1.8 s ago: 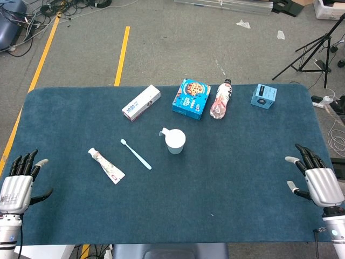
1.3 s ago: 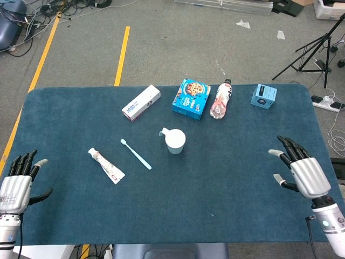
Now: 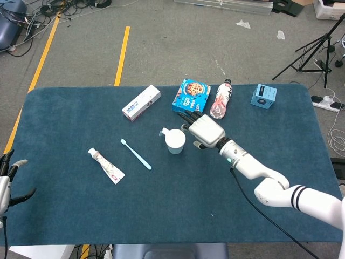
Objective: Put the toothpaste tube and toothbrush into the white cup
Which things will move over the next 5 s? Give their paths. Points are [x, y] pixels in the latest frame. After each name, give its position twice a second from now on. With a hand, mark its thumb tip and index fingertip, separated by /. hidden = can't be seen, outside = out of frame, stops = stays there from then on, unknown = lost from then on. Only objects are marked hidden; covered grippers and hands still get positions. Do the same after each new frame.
white cup: [174, 141] [174, 141] [174, 141] [171, 139] [167, 138] [163, 138] [160, 139] stops
left robot hand: [36, 188]/[27, 161] [30, 187]/[21, 161] [29, 187]/[20, 161] [28, 188]/[18, 161] [24, 187]/[13, 161] [20, 187]/[9, 161] [17, 187]/[5, 161] [15, 187]/[4, 162] [17, 187]/[6, 164] [22, 189]/[12, 164] [38, 187]/[31, 162]
right robot hand: [194, 142]/[182, 128] [185, 144]/[174, 132] [183, 144]/[172, 133] [180, 145]/[170, 134] [175, 145]/[166, 134] [171, 147]/[162, 134] [166, 148]/[158, 135] [165, 149]/[155, 137] [167, 149]/[153, 136] [172, 145]/[154, 130] [196, 146]/[176, 127]

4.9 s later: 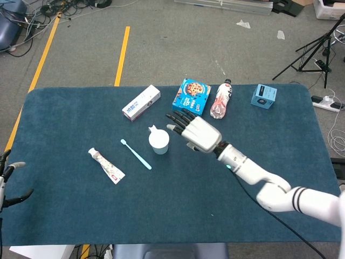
left robot hand: [33, 189]/[25, 164] [54, 179]/[56, 153] [69, 173]/[78, 149] [80, 169]/[94, 147] [92, 169]/[109, 150] [99, 168]/[115, 151] [99, 167]/[112, 153] [97, 166]/[107, 153] [95, 165]/[105, 153] [96, 165]/[104, 153] [94, 165]/[98, 154]
right robot hand: [188, 144]/[167, 126] [230, 154]/[212, 131] [246, 156]/[231, 132] [256, 153]/[243, 128] [261, 152]/[249, 126] [265, 151]/[254, 124] [267, 151]/[256, 124] [266, 152]/[255, 125] [264, 152]/[254, 126] stops

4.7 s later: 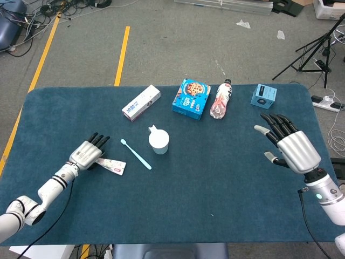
toothpaste tube: [105, 163] [100, 163] [96, 164] [95, 162] [95, 162] [95, 162] [95, 162] [95, 162] [94, 160] [93, 159] [92, 157]
left robot hand: [96, 165]/[103, 153] [92, 165]/[95, 155] [87, 166]/[90, 156] [87, 165]/[94, 150] [95, 171]/[105, 151] [102, 174]/[111, 153] [105, 171]/[111, 154] [105, 168]/[108, 155] [104, 165]/[105, 156] [103, 163]/[104, 155] [102, 160]/[102, 152]
right robot hand: [265, 153]/[254, 127] [263, 153]/[252, 128] [263, 154]/[252, 128] [262, 155]/[250, 129] [265, 153]/[256, 126] [269, 153]/[260, 126] stops

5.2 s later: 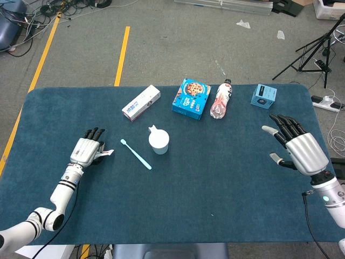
toothpaste tube: [92, 156] [87, 150] [83, 141] [87, 131] [109, 125] [136, 124] [151, 124] [157, 128] [156, 133] [156, 136] [156, 138]
left robot hand: [102, 158]/[101, 151] [94, 149]/[91, 145] [85, 141]/[80, 137] [87, 131]/[81, 126] [110, 124]/[104, 118] [138, 124]/[132, 116] [154, 124]/[148, 117] [160, 128]/[155, 121] [159, 132]/[154, 126] [159, 136]/[155, 130] [158, 138]/[154, 132]
right robot hand: [271, 154]/[262, 127] [268, 154]/[258, 128] [265, 155]/[256, 128] [268, 155]/[260, 128] [277, 155]/[270, 128] [288, 155]/[284, 127] [298, 155]/[296, 126] [303, 155]/[301, 125] [307, 156]/[307, 126] [312, 156]/[313, 126] [315, 156]/[317, 126]

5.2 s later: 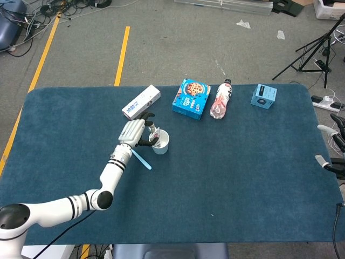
left robot hand: [158, 138]/[154, 132] [160, 138]/[155, 133] [158, 139]/[154, 133] [157, 139]/[153, 134] [158, 144]/[157, 119] [155, 146]/[154, 113] [140, 148]/[140, 113] [114, 155]/[116, 122] [102, 162]/[112, 138] [114, 166]/[128, 149] [122, 164]/[137, 151]
right robot hand: [316, 156]/[318, 126] [318, 156]/[319, 127] [315, 157]/[316, 127] [314, 157]/[315, 128] [313, 157]/[314, 128] [313, 157]/[314, 128] [311, 158]/[311, 128] [307, 158]/[306, 128] [305, 158]/[303, 128] [307, 158]/[306, 129] [309, 159]/[308, 129]

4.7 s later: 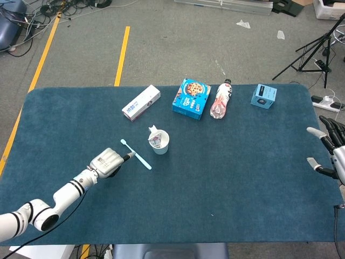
left robot hand: [120, 166]/[135, 153] [124, 163]/[138, 149] [123, 161]/[137, 147] [119, 161]/[132, 147] [110, 161]/[122, 147] [109, 160]/[121, 146] [110, 159]/[122, 145] [104, 161]/[115, 148] [97, 164]/[109, 150] [97, 167]/[108, 152] [98, 169]/[110, 155]

